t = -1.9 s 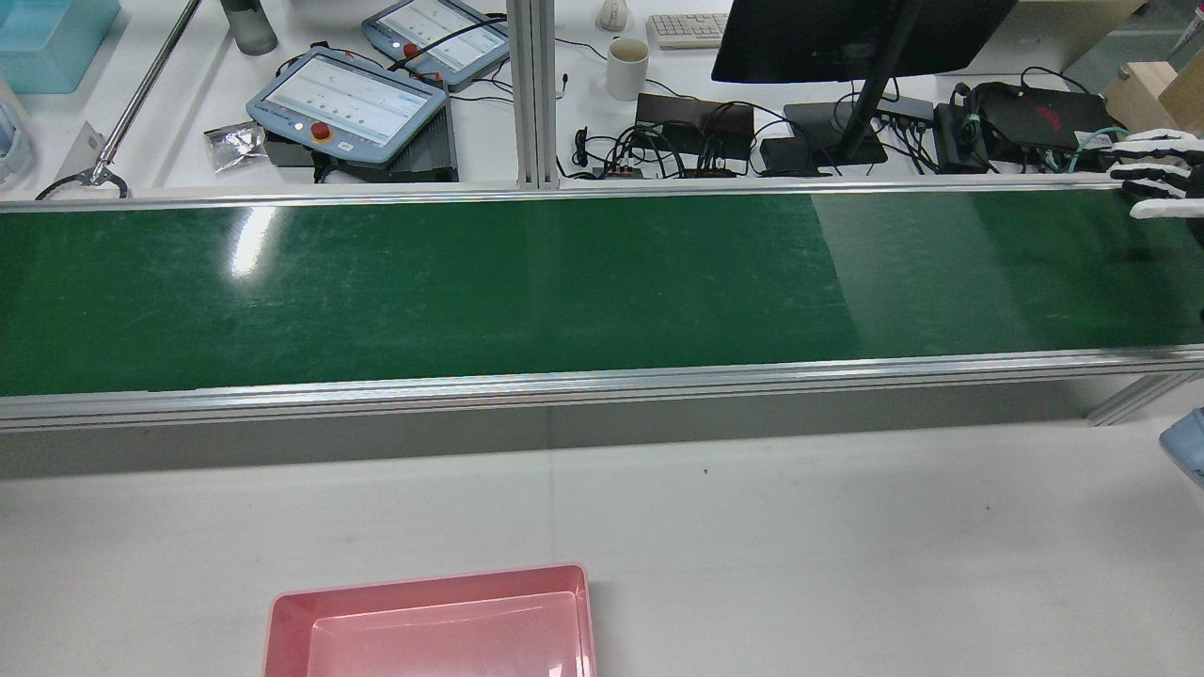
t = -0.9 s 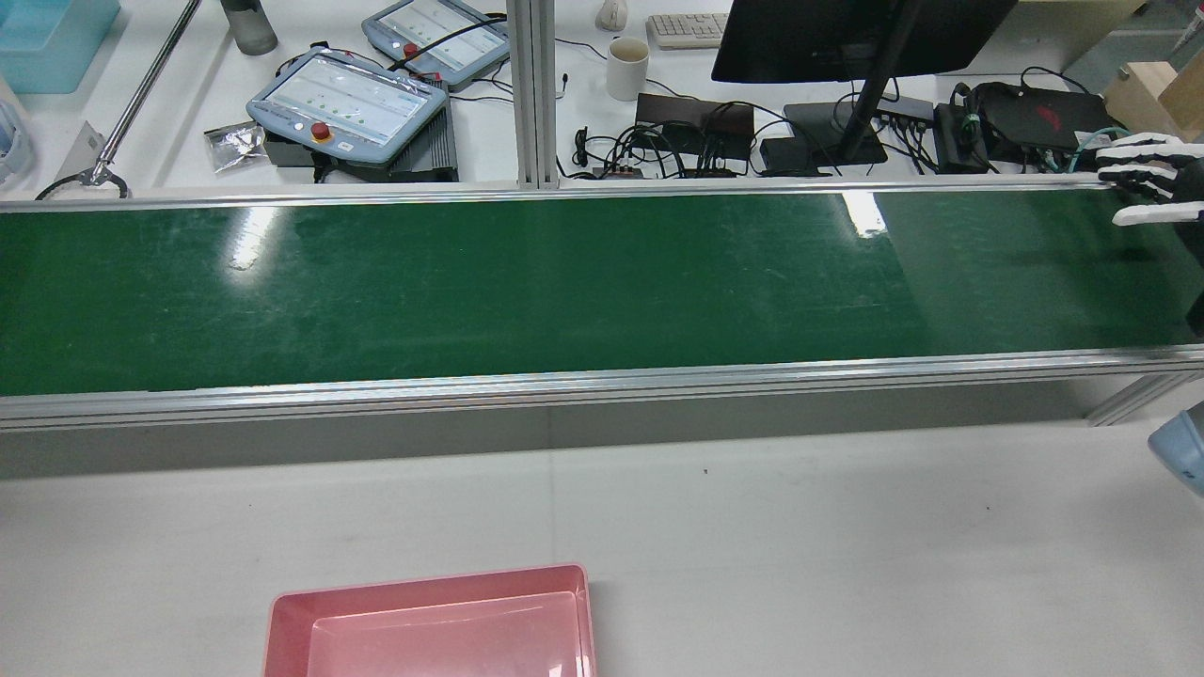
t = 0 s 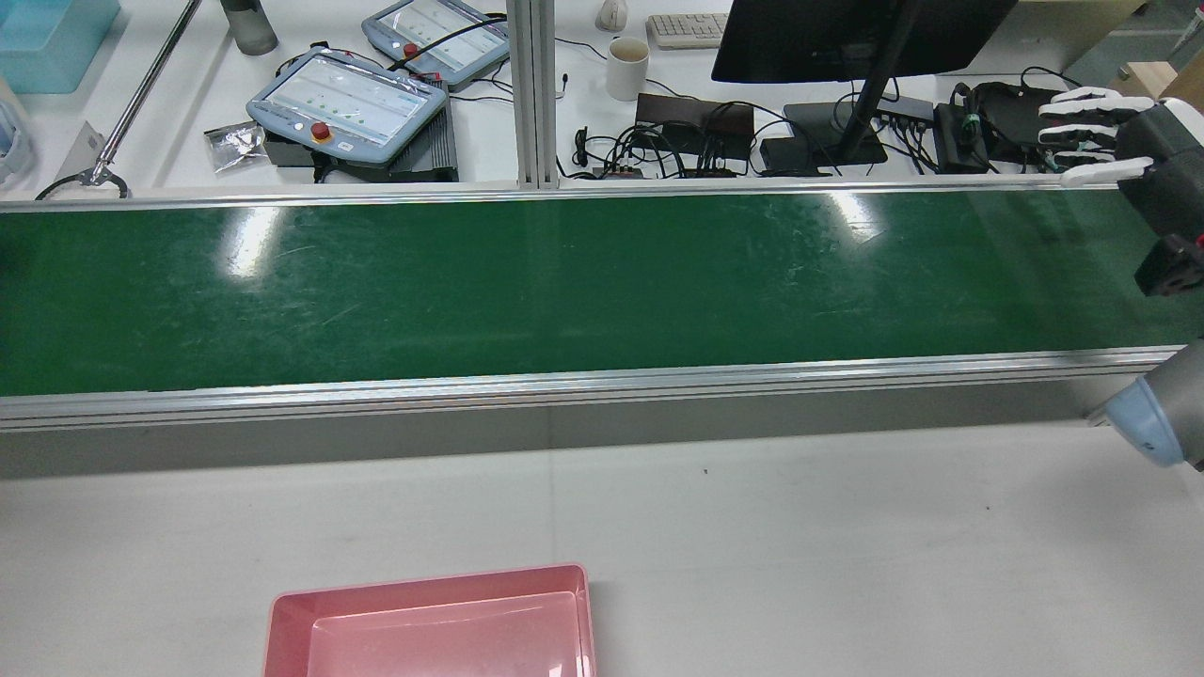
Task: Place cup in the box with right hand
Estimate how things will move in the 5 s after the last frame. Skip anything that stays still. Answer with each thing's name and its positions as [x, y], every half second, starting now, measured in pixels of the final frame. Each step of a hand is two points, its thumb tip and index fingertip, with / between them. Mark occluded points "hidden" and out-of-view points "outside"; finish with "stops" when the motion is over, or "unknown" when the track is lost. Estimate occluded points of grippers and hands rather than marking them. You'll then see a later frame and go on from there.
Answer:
blue plastic cup: hidden [4, 265] [37, 249] [84, 238] [132, 237] [205, 235] [267, 233] [322, 231] [379, 229] [436, 228] [487, 226]
five-fingered robot hand: [1063, 177]/[1040, 111] [1031, 166]/[1008, 100] [913, 204]/[901, 134] [875, 220]/[867, 151] [913, 205]/[901, 143] [932, 195]/[911, 142] [922, 197]/[905, 139] [913, 213]/[901, 138] [902, 233]/[892, 145] [891, 238]/[879, 155] [886, 242]/[874, 160]

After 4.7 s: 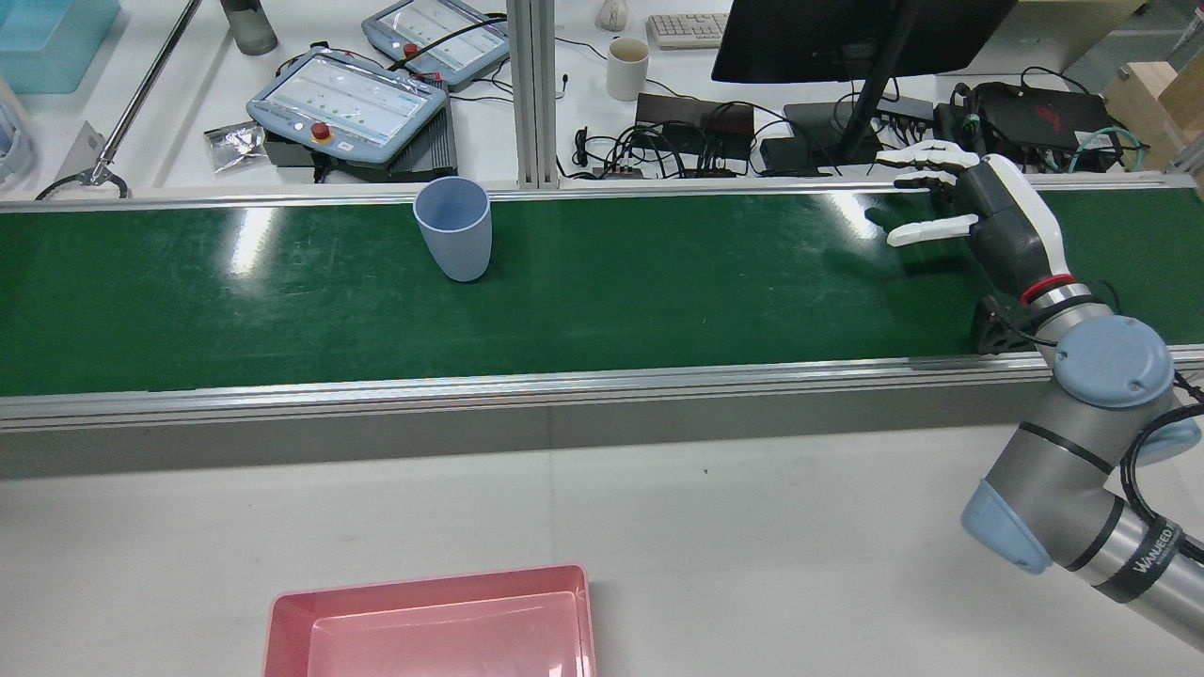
blue plastic cup: [453, 228] [513, 226] [571, 224] [627, 223] [684, 221] [725, 220] [770, 219] [818, 218] [863, 216] [901, 213] [934, 182]
five-fingered robot hand: [888, 241]/[877, 158] [884, 243]/[872, 161] [880, 245]/[867, 164] [875, 247]/[864, 166] [872, 249]/[860, 169] [867, 250]/[854, 170] [859, 250]/[846, 172] [852, 251]/[839, 173] [867, 261]/[855, 174] [891, 275]/[879, 176] [911, 242]/[907, 143]

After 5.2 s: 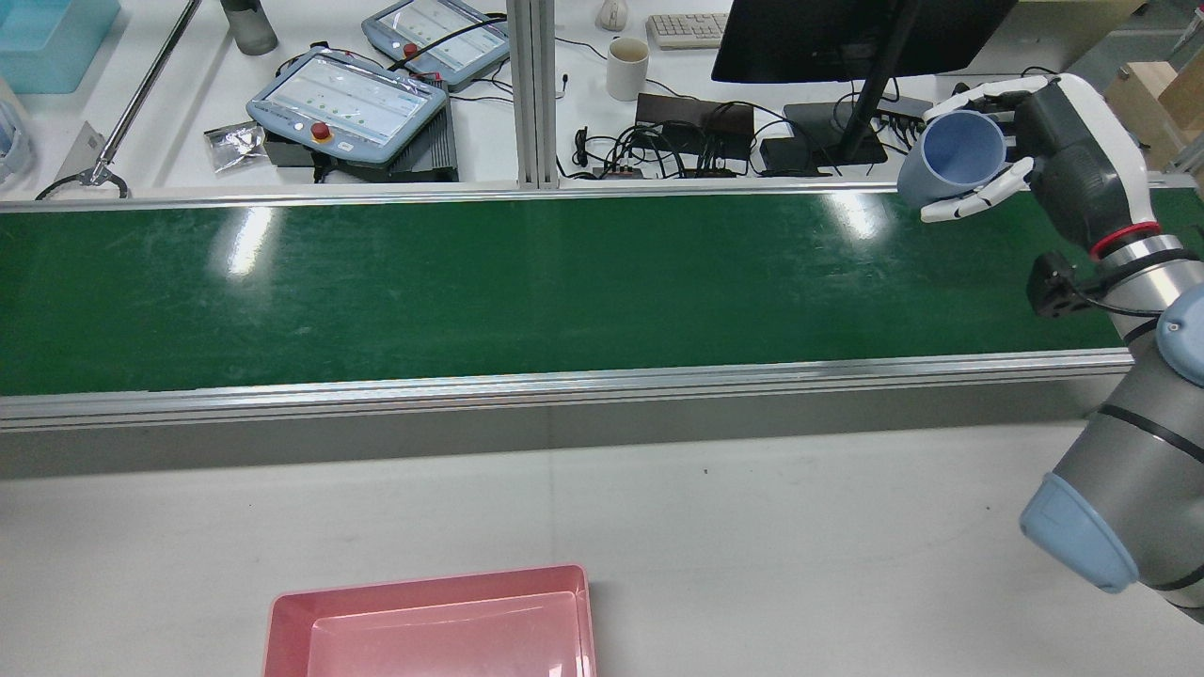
blue plastic cup: [952, 160] [937, 161] [797, 240] [640, 399] [561, 524] [495, 601] [475, 626] [458, 638] [429, 638] stops
five-fingered robot hand: [922, 216]/[924, 118] [907, 218]/[906, 119] [774, 312]/[754, 197] [667, 467]/[583, 356] [591, 582]/[503, 479] [515, 659]/[445, 558] [459, 675]/[408, 567] [428, 646]/[379, 527] [423, 598]/[375, 476] [648, 460]/[580, 343] [1042, 203]/[1027, 152]

